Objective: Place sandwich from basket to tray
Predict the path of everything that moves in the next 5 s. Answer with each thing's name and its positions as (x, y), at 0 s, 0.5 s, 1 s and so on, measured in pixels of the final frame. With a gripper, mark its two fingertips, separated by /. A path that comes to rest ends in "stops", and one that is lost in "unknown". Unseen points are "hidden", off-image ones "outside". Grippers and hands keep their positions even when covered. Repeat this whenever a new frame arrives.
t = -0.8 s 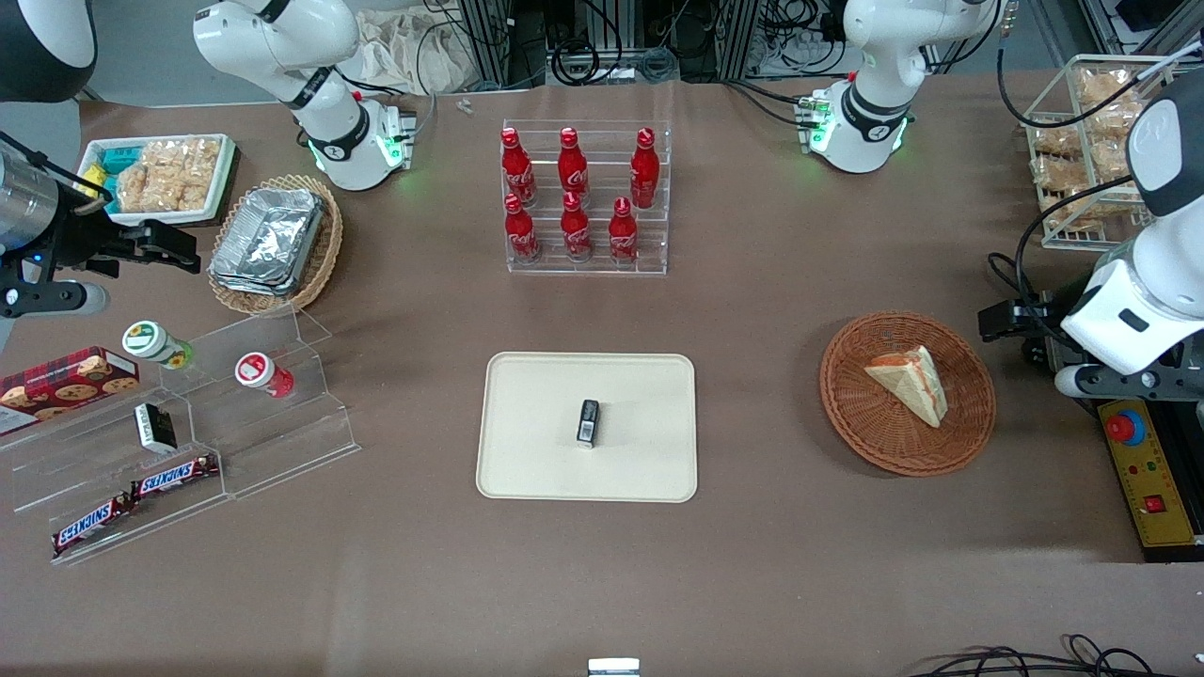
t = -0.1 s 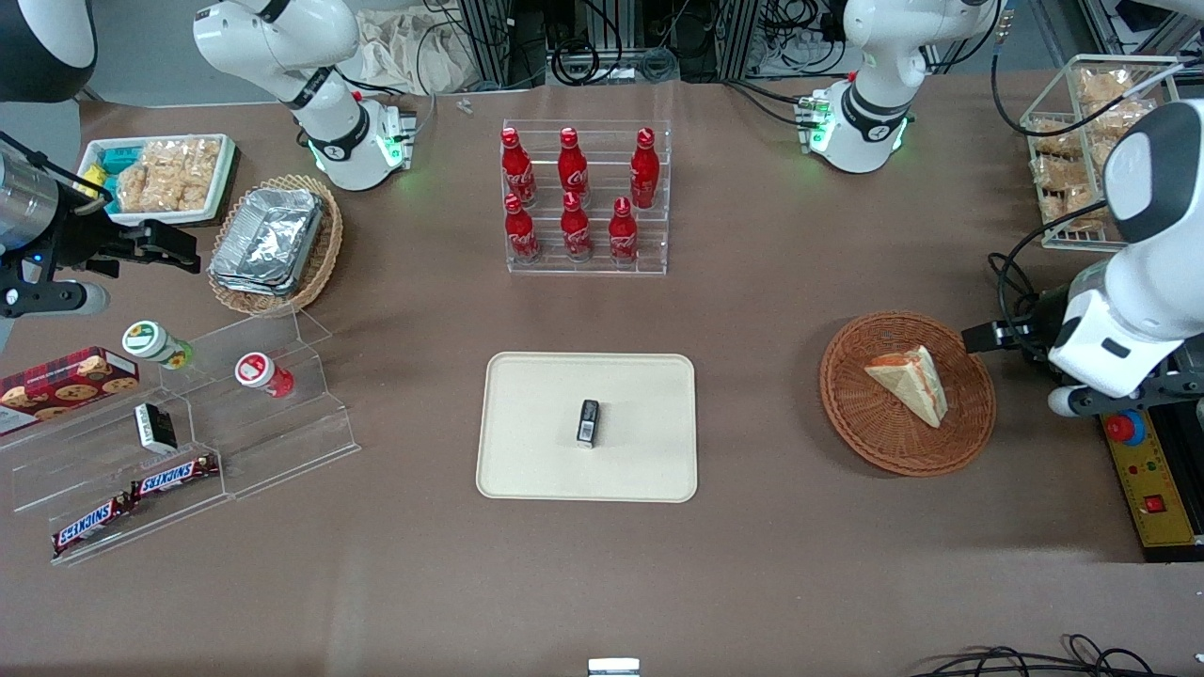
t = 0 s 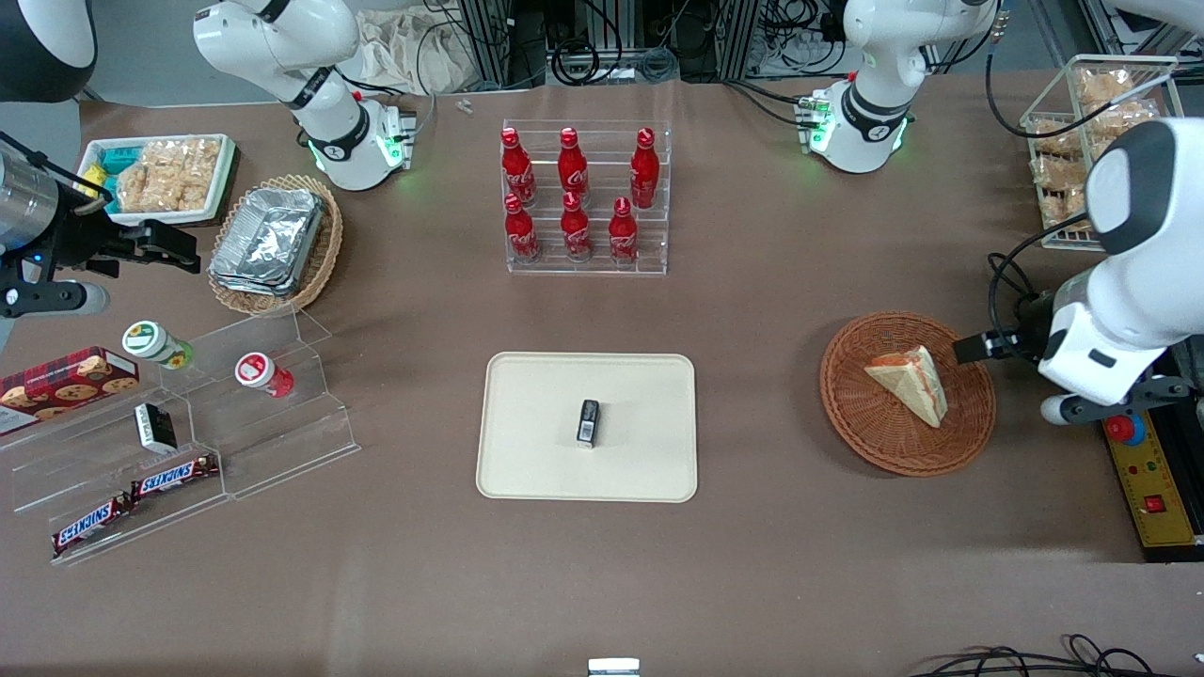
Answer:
wrapped triangular sandwich: (910, 384) (910, 384) (910, 384) (910, 384) (910, 384) (910, 384) (910, 384) (917, 385) (921, 387) (831, 395) (715, 421)
gripper: (964, 365)/(1030, 350) (920, 401)/(966, 371) (911, 399)/(948, 365) (902, 401)/(936, 366) (903, 399)/(936, 364) (918, 400)/(954, 364) (895, 392)/(929, 358) (905, 389)/(919, 375) (929, 382)/(938, 374) (824, 372)/(837, 368) (699, 412)/(711, 411)

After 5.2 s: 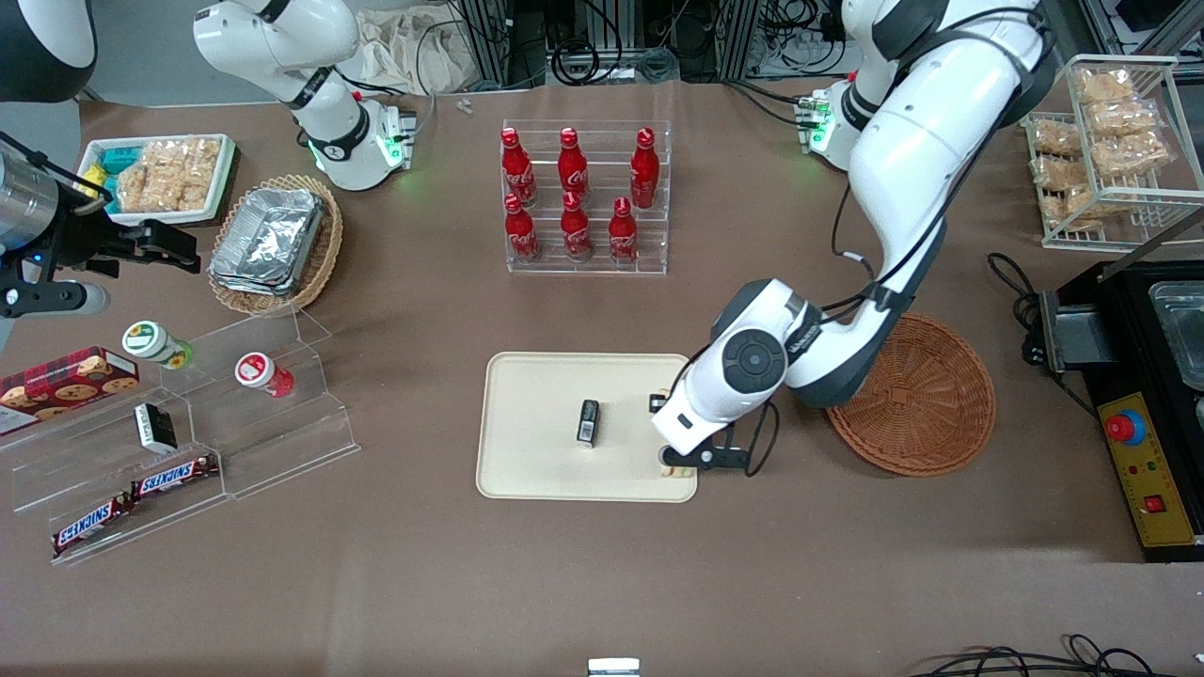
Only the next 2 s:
gripper: (673, 422)/(684, 422) (662, 428)/(673, 429) (649, 440)/(687, 441) (703, 453)/(762, 442) (838, 417)/(901, 401)

